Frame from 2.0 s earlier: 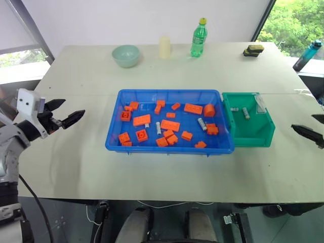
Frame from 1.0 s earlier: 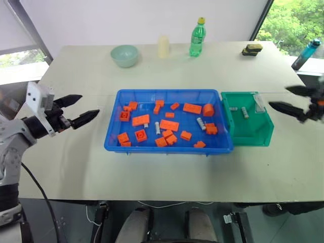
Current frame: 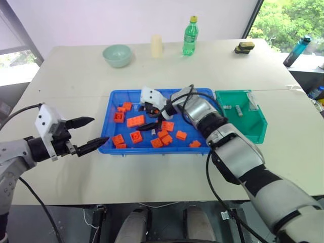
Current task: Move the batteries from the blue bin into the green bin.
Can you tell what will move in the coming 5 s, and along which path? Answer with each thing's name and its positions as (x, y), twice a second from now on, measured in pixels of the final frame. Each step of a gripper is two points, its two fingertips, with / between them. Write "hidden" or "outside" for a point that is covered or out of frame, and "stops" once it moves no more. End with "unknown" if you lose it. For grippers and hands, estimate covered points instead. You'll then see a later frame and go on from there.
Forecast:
gray battery: (140, 123) (137, 124) (136, 124) (137, 124) (139, 124) (139, 124) (136, 124) hidden (134, 123) (134, 125) (133, 127)
gray battery: (153, 129) (149, 129) (149, 129) (148, 129) (148, 129) (147, 129) (143, 130) (142, 130) (143, 130) hidden hidden
long orange brick: (136, 121) (132, 122) (131, 122) (131, 122) (130, 121) (129, 122) (121, 127) (121, 129) (121, 129) (120, 132) (118, 134)
square orange brick: (136, 137) (133, 134) (131, 133) (131, 133) (130, 134) (129, 134) (125, 136) (123, 139) (123, 139) (122, 142) (121, 145)
long orange brick: (165, 126) (161, 126) (160, 126) (160, 126) (160, 126) (159, 126) (155, 126) (155, 126) (155, 126) (159, 125) (162, 125)
left gripper: (95, 119)/(109, 137) (91, 120)/(107, 137) (91, 117)/(107, 135) (92, 114)/(108, 132) (91, 114)/(108, 131) (91, 112)/(108, 129) (92, 108)/(109, 126) (94, 108)/(111, 126) (96, 109)/(112, 127) stops
right gripper: (138, 109)/(136, 129) (138, 113)/(133, 130) (131, 108)/(127, 126) (131, 105)/(127, 121) (134, 111)/(132, 121) (133, 114)/(131, 122) (126, 119)/(124, 128) (129, 118)/(126, 130) (137, 116)/(133, 128) (136, 120)/(134, 128) (135, 124)/(134, 129)

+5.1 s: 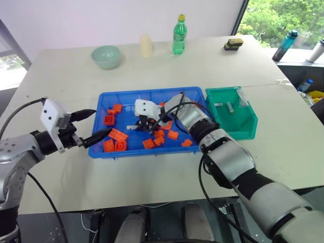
gray battery: (133, 128) (183, 109) (229, 123) hidden hidden hidden hidden (232, 125) (233, 125) (236, 126) (236, 127)
gray battery: hidden (157, 127) (158, 127) (159, 127) (159, 127) (153, 127) (153, 127) (153, 126) (156, 124) (229, 93) (243, 113)
long orange brick: (118, 135) (124, 133) (125, 132) (125, 132) (126, 132) (125, 132) (124, 133) (124, 133) (124, 133) (127, 132) (128, 132)
square orange brick: (120, 146) (126, 144) (128, 143) (129, 143) (129, 143) (128, 143) (127, 143) (127, 143) (127, 143) stops
long orange brick: (163, 125) (168, 124) (169, 124) (170, 124) (171, 124) (171, 119) (170, 119) hidden hidden (173, 115) (173, 115)
left gripper: (97, 111)/(112, 129) (122, 115)/(134, 136) (137, 111)/(146, 134) (136, 113)/(145, 135) (130, 114)/(141, 137) (129, 113)/(141, 135) (129, 112)/(141, 134) (129, 111)/(141, 133) (129, 109)/(140, 131) (139, 112)/(150, 134) (144, 109)/(154, 131)
right gripper: (135, 125)/(135, 130) (188, 97)/(182, 106) (239, 91)/(224, 104) (204, 98)/(191, 111) (161, 126)/(151, 137) (161, 120)/(151, 132) (156, 117)/(148, 131) (154, 122)/(149, 132) (162, 122)/(159, 128) (233, 95)/(229, 99) (225, 99)/(214, 107)

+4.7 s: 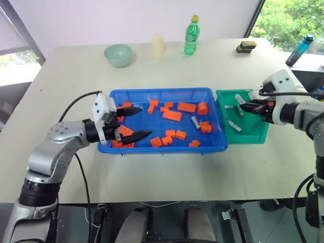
gray battery: (240, 100) (244, 119) hidden hidden (242, 119) hidden hidden hidden hidden hidden hidden
gray battery: (196, 123) (197, 123) (196, 123) (196, 124) (194, 125) (194, 125) (194, 125) (193, 128) (193, 129) (193, 129) (207, 110)
left gripper: (143, 109)/(152, 132) (145, 109)/(155, 131) (145, 107)/(155, 130) (144, 108)/(155, 130) (144, 109)/(155, 131) (145, 109)/(155, 132) (146, 110)/(155, 132) (144, 112)/(153, 134) (141, 113)/(151, 135) (137, 113)/(148, 134) (131, 111)/(142, 132)
right gripper: (243, 102)/(239, 106) (216, 97)/(201, 108) (198, 109)/(188, 121) (192, 117)/(188, 125) (188, 119)/(186, 125) (192, 115)/(185, 125) (192, 118)/(185, 128) (196, 117)/(189, 124) (200, 112)/(195, 118) (195, 120)/(191, 126) (207, 107)/(203, 113)

